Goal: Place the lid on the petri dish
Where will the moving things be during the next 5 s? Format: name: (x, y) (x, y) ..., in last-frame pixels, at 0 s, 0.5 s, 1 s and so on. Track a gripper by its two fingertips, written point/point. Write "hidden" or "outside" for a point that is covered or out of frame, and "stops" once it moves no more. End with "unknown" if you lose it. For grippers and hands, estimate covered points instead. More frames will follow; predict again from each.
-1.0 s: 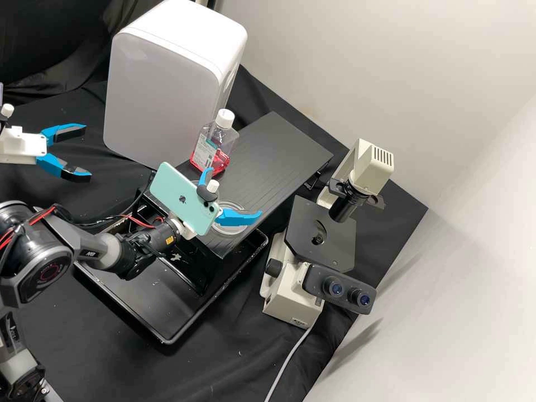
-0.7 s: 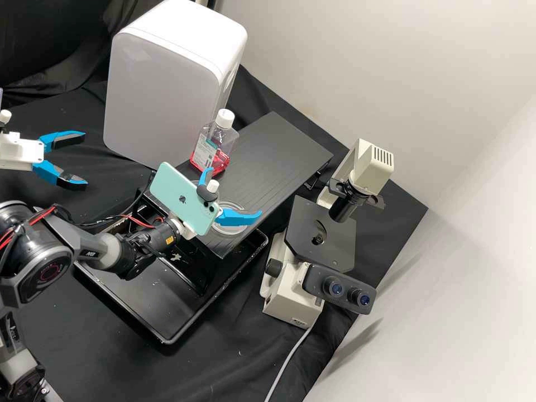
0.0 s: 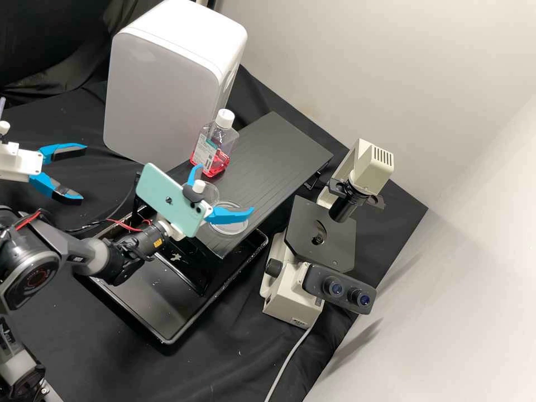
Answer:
robot's left gripper: (74, 196)/(80, 148) (73, 205)/(81, 155) (73, 204)/(81, 155) (73, 204)/(81, 155) (73, 206)/(81, 156) stops
robot's right gripper: (251, 213)/(200, 169) (217, 189)/(159, 160) (214, 200)/(158, 171) (221, 202)/(165, 172) (221, 208)/(179, 184) (219, 205)/(188, 187) (220, 205)/(189, 187) (224, 206)/(193, 186) (237, 226)/(208, 200) (237, 234)/(210, 207) (244, 237)/(217, 209)

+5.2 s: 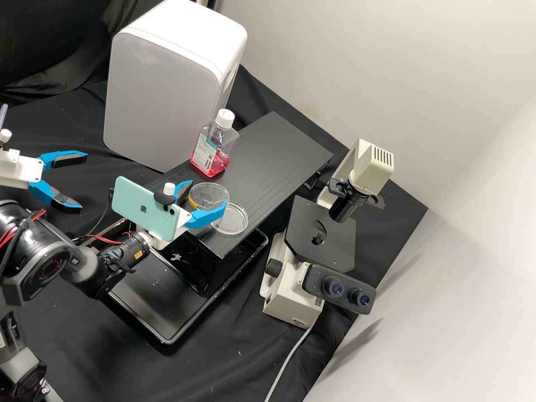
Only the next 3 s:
clear petri dish lid: (209, 198) (215, 205) (221, 212) (226, 218) stops
robot's left gripper: (73, 206)/(81, 156) (73, 206)/(81, 156) (72, 208)/(81, 157) (71, 210)/(81, 158) (70, 211)/(80, 159) (70, 212)/(80, 160) (69, 200)/(74, 147)
robot's right gripper: (223, 206)/(192, 186) (237, 225)/(208, 199) (237, 234)/(210, 207) (245, 237)/(217, 209) (240, 231)/(212, 203) (247, 243)/(200, 196) (240, 248)/(192, 200)

